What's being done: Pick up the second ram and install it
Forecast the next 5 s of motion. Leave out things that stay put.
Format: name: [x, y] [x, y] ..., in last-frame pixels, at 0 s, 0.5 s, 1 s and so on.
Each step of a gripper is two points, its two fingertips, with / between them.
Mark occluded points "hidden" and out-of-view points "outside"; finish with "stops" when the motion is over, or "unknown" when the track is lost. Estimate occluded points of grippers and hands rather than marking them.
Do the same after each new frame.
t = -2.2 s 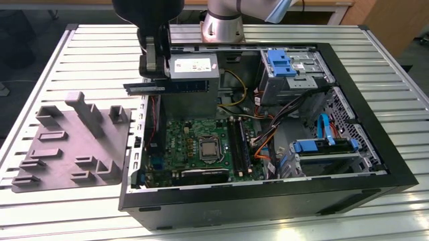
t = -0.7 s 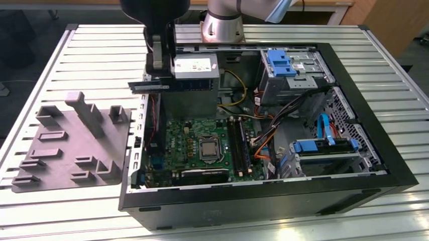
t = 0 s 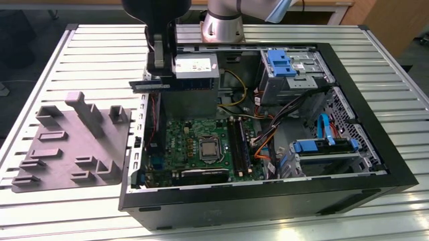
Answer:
blue RAM stick: [172, 85] [172, 85] [172, 84] [173, 84] [174, 83] [174, 83] [174, 83] [177, 84] [179, 84] [181, 85] [183, 86]
gripper: [169, 80]/[169, 80] [169, 79]/[169, 80] [169, 79]/[169, 79] [170, 78]/[170, 79] [171, 77]/[171, 78] [171, 77]/[171, 78] [171, 78]/[171, 78] [172, 79]/[172, 79] [175, 79]/[175, 80] [179, 80]/[179, 80] [181, 81]/[181, 81]

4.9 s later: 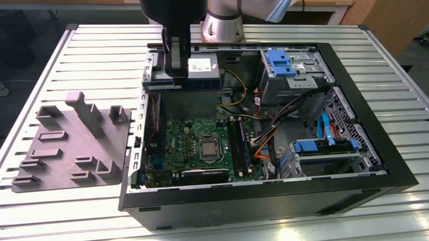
blue RAM stick: [182, 86] [187, 87] [191, 89] [194, 91] [196, 92] [197, 93] [200, 95] [204, 96] [206, 97] [208, 99] [208, 101]
gripper: [180, 80]/[180, 81] [184, 82]/[184, 83] [188, 84]/[188, 84] [192, 85]/[192, 86] [194, 86]/[194, 87] [195, 88]/[195, 89] [198, 90]/[198, 91] [201, 91]/[201, 92] [204, 93]/[204, 93] [205, 94]/[205, 95] [205, 96]/[206, 97]

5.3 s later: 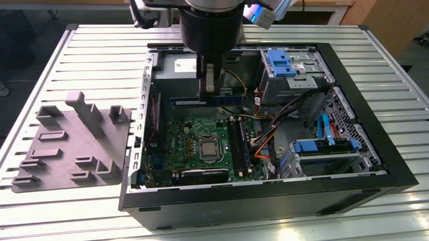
blue RAM stick: [208, 102] [210, 104] [212, 106] [212, 108] [213, 110] [213, 112] stops
gripper: [206, 97]/[206, 98] [207, 99]/[207, 99] [210, 101]/[210, 102] [211, 103]/[211, 104] [211, 106]/[211, 106] [212, 108]/[212, 108] stops

